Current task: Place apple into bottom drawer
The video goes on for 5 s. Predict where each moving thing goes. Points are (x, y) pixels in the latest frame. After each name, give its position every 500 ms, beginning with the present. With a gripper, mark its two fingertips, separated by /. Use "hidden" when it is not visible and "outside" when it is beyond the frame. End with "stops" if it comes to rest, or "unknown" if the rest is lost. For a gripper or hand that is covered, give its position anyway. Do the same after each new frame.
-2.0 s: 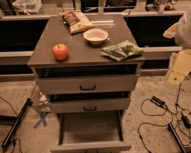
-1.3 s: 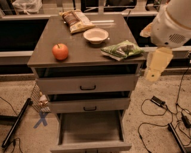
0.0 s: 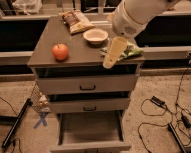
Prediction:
red apple: (60, 52) (60, 52) (60, 52) (60, 52) (60, 52) (60, 52) (60, 52) (60, 51) (60, 51) (68, 53) (76, 56)
robot gripper: (107, 66)/(106, 61) (96, 54)/(96, 49) (87, 49)/(88, 44) (82, 50)/(84, 44) (67, 51)/(70, 44) (54, 57)/(58, 48) (47, 60)/(54, 49) (49, 57)/(55, 47) (51, 55)/(56, 45) (60, 59)/(65, 46) (68, 63)/(74, 47)

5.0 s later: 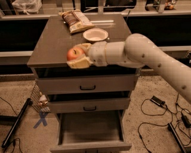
red apple: (76, 56) (86, 74) (88, 84) (88, 103) (89, 108) (90, 111) (93, 116) (96, 125) (95, 128) (92, 128) (91, 128)
robot gripper: (68, 63)/(74, 47) (79, 82)/(85, 66) (81, 92)/(85, 75) (82, 111)/(85, 95) (83, 116)/(86, 101) (85, 118)/(87, 104) (89, 122)/(91, 109) (92, 131)/(93, 118) (91, 134)/(93, 121) (89, 134)/(91, 122) (87, 134)/(89, 122)

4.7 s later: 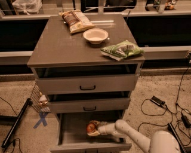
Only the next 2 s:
red apple: (91, 128) (90, 129) (90, 129) (93, 132) (107, 139)
robot gripper: (88, 134)/(90, 122) (87, 135)/(89, 122) (86, 135)/(88, 123) (86, 137)/(88, 122) (87, 141)/(90, 118)

